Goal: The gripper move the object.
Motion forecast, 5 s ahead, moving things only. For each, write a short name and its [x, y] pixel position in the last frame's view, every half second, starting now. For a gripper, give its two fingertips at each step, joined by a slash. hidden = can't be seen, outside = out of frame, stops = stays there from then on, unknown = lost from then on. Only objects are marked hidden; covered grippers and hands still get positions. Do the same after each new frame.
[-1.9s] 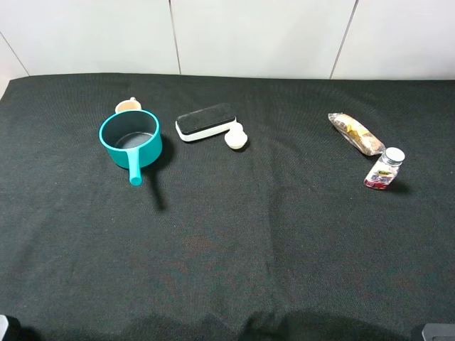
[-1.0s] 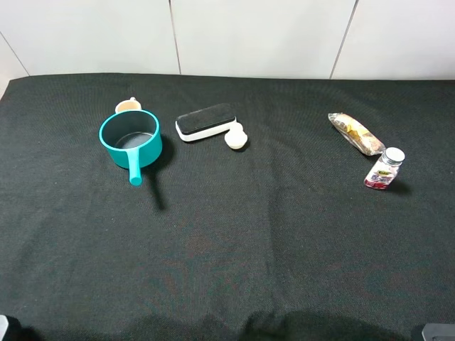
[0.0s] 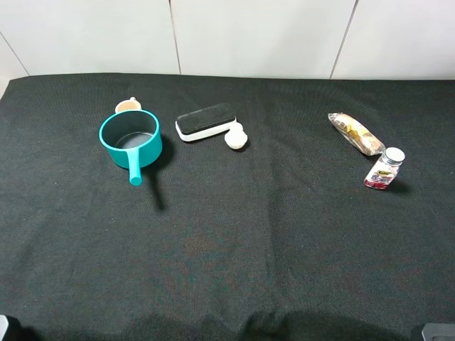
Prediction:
black robot gripper: outside [435, 94]/[454, 87] [434, 80]/[454, 72] [425, 85]/[454, 75] [395, 108]/[424, 94] [365, 122]/[392, 107] [357, 134]/[382, 118] [353, 143]/[378, 127] [352, 143]/[378, 127] [350, 147]/[376, 131] [349, 150]/[375, 133]

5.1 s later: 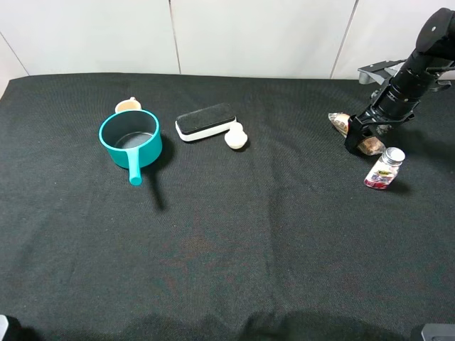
wrapped snack bar: [357, 134] [357, 134] [357, 134] [360, 132] [362, 129] [371, 117] [391, 79] [406, 65] [360, 63] [298, 73] [261, 92]
black robot gripper: [349, 150]/[375, 133] [349, 148]/[375, 132] [351, 148]/[374, 132] [358, 144]/[371, 133] [362, 141]/[371, 131] [370, 128]/[379, 118] [389, 91]/[398, 82] [401, 77]/[411, 68] [357, 77]/[368, 66] [298, 87]/[307, 75] [262, 106]/[271, 94]

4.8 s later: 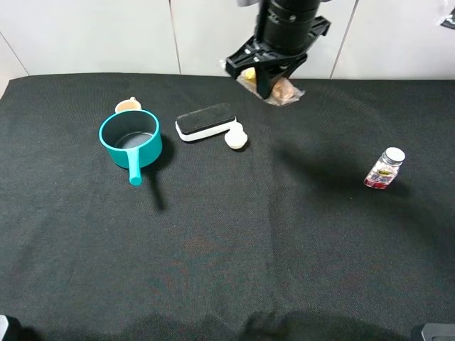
wrapped snack bar: [263, 83] [257, 112] [250, 141] [247, 159] [246, 164] [245, 168] stops
black robot gripper: [264, 97]/[273, 85] [257, 126]/[266, 113] [251, 154]/[260, 141] [248, 173]/[257, 160] [247, 178]/[256, 165] [247, 181]/[256, 168] [247, 183]/[256, 170] [247, 181]/[256, 168] [243, 184]/[259, 166] [239, 187]/[262, 163] [237, 185]/[266, 157]

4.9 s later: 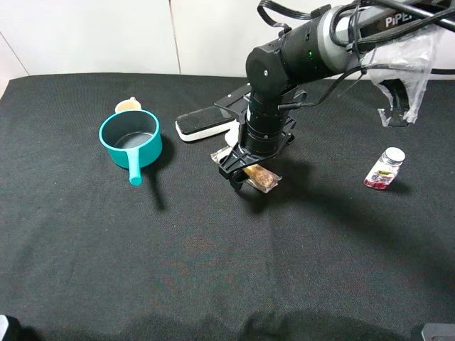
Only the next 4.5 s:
black robot gripper: [236, 189]/[264, 161] [242, 165]/[272, 141] [313, 119]/[357, 99] outside outside outside outside outside outside outside

